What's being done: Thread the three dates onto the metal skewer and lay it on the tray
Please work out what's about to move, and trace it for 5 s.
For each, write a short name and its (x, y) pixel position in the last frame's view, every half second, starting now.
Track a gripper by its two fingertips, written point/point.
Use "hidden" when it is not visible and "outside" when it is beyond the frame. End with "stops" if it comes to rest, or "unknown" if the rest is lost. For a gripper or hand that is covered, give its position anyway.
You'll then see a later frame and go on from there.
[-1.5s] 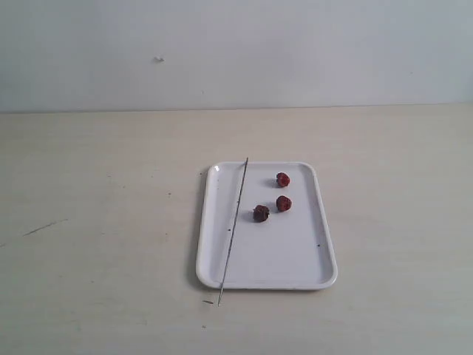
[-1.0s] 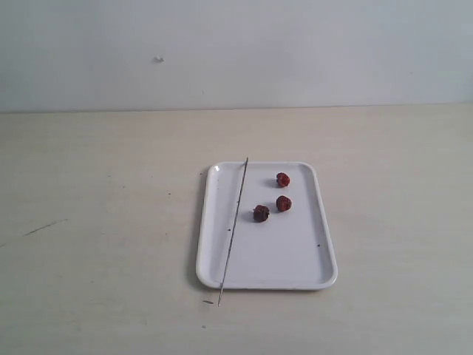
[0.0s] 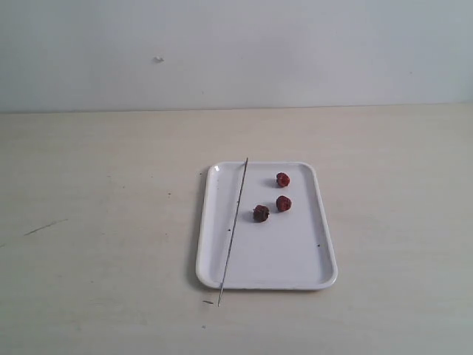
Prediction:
thin metal skewer: (234, 231) (234, 231) (234, 231) (234, 231) (234, 231) (234, 231) (234, 231) (235, 230) (234, 213) (206, 200) (149, 234)
robot's left gripper: outside outside (78, 177)/(79, 177) (224, 218)/(224, 218) (224, 240)/(248, 247) (228, 243)/(253, 250) (226, 252)/(251, 260) (237, 256)/(239, 256) (235, 243)/(237, 244) (213, 207)/(215, 208) (144, 249)/(146, 250)

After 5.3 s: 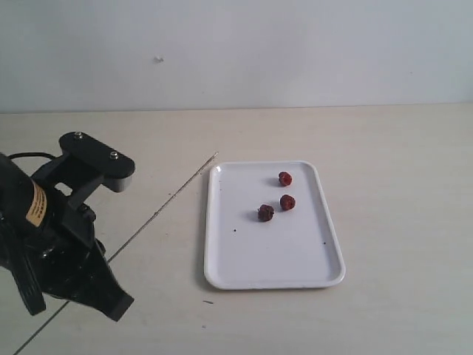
thin metal skewer: (115, 254) (124, 257) (129, 281) (128, 284) (124, 286) (121, 291) (118, 295) stops
robot's left gripper: (103, 282)/(104, 284) (111, 290)/(113, 291) (114, 310)/(116, 311) (115, 311)/(117, 313) (108, 317)/(110, 318) (102, 320)/(104, 322) (94, 332)/(95, 334) stops
robot's right gripper: outside outside outside outside (334, 110)/(334, 110) (275, 205)/(281, 180) (265, 209)/(279, 187) (265, 218)/(277, 195) (258, 218)/(268, 195) (258, 226)/(268, 202) (260, 233)/(270, 210)

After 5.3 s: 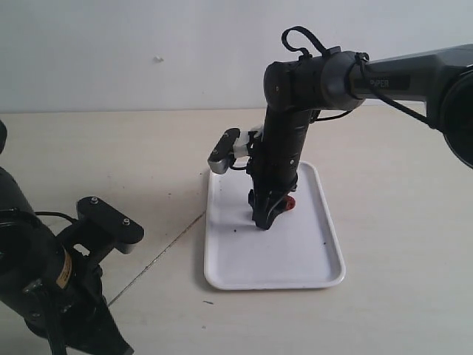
thin metal skewer: (117, 297) (117, 297) (117, 297) (117, 297) (121, 294) (136, 278) (148, 251) (148, 231) (152, 220) (155, 212) (155, 206)
robot's left gripper: (96, 330)/(98, 332) (96, 330)/(98, 332) (96, 330)/(98, 332) (96, 330)/(98, 332) (98, 329)/(100, 330) (110, 320)/(111, 322) (148, 285)/(150, 286) (141, 261)/(143, 262) (149, 252)/(150, 253) (155, 244)/(157, 244) (153, 240)/(155, 240)
robot's right gripper: (261, 231)/(269, 211) (261, 228)/(268, 214) (263, 228)/(268, 216) (264, 229)/(269, 219) (265, 219)/(270, 210) (242, 160)/(253, 153) (187, 123)/(200, 124) (182, 106)/(195, 108) (183, 100)/(196, 102) (183, 100)/(196, 101) (180, 96)/(193, 98)

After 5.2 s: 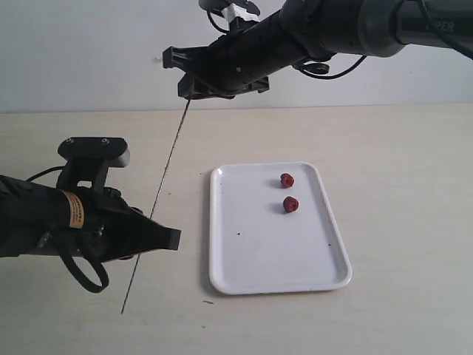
thin metal skewer: (155, 203) (154, 200) (157, 187) (170, 156) (186, 133) (189, 130) (182, 131) (158, 164) (131, 212) (123, 225) (127, 217)
dark red date: hidden hidden hidden hidden hidden hidden (192, 100) (178, 133) (160, 180) (153, 194) (157, 186)
robot's left gripper: (153, 237)/(154, 237) (147, 233)/(149, 233) (153, 222)/(155, 222) (163, 200)/(165, 200) (192, 163)/(194, 163) (194, 156)/(196, 156) (184, 167)/(186, 167) (161, 179)/(163, 180) (119, 240)/(120, 241) (115, 246)/(117, 247) (120, 239)/(122, 240)
robot's right gripper: (177, 92)/(190, 95) (175, 89)/(188, 93) (176, 85)/(189, 88) (175, 86)/(188, 90) (175, 91)/(188, 94) (164, 93)/(195, 100) (168, 96)/(204, 104) (190, 50)/(231, 55) (264, 121)/(300, 107) (270, 171)/(302, 157) (274, 184)/(306, 173)

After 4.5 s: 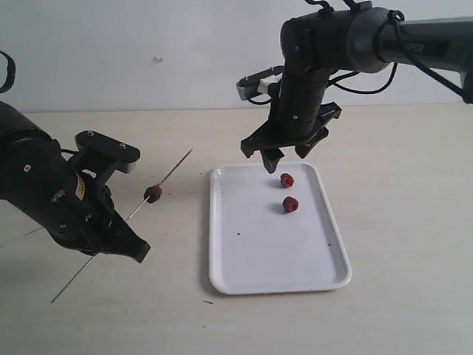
thin metal skewer: (123, 225) (127, 217) (128, 217) (129, 216) (129, 216) (129, 216) (129, 216) (129, 216) (135, 219) (159, 194) (167, 179)
dark red date: (153, 194) (157, 186) (157, 185) (157, 185) (157, 185) (157, 185) (157, 185) (157, 185) (161, 185) (178, 159) (182, 145)
robot's left gripper: (115, 246)/(117, 247) (120, 239)/(122, 240) (121, 238)/(123, 239) (121, 238)/(123, 239) (121, 238)/(123, 239) (121, 238)/(123, 239) (121, 238)/(123, 239) (121, 238)/(123, 239) (129, 242)/(131, 243) (159, 220)/(160, 220) (166, 204)/(168, 204)
robot's right gripper: (270, 171)/(302, 157) (274, 184)/(306, 173) (281, 206)/(311, 195) (276, 221)/(304, 207) (273, 215)/(299, 202) (279, 217)/(305, 204) (282, 222)/(303, 211) (287, 218)/(298, 213) (269, 135)/(282, 131) (215, 87)/(227, 90) (204, 77)/(216, 82)

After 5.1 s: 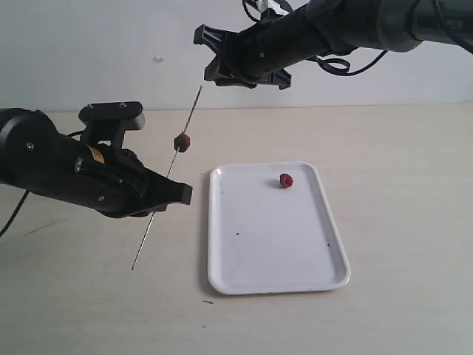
thin metal skewer: (167, 177) (187, 176) (187, 175) (188, 173) (188, 172) (187, 174) (188, 170) (193, 155) (201, 124) (197, 121) (169, 167)
dark red date: (182, 143) (202, 141) (202, 141) (202, 139) (201, 138) (202, 140) (202, 136) (205, 125) (209, 102) (206, 100) (187, 138)
red date: hidden hidden hidden hidden hidden hidden hidden hidden hidden (212, 84) (195, 123)
robot's left gripper: (166, 204)/(168, 204) (185, 204)/(187, 205) (185, 204)/(187, 204) (185, 202)/(187, 202) (185, 202)/(187, 203) (185, 204)/(187, 204) (185, 201)/(187, 201) (187, 192)/(188, 192) (204, 158)/(206, 158) (194, 151)/(196, 151) (167, 184)/(168, 185)
robot's right gripper: (205, 74)/(216, 80) (208, 66)/(220, 72) (218, 69)/(230, 74) (217, 71)/(228, 76) (216, 68)/(227, 74) (215, 70)/(226, 76) (212, 76)/(223, 81) (209, 79)/(220, 84) (202, 81)/(213, 86) (193, 77)/(223, 90) (211, 60)/(248, 67)

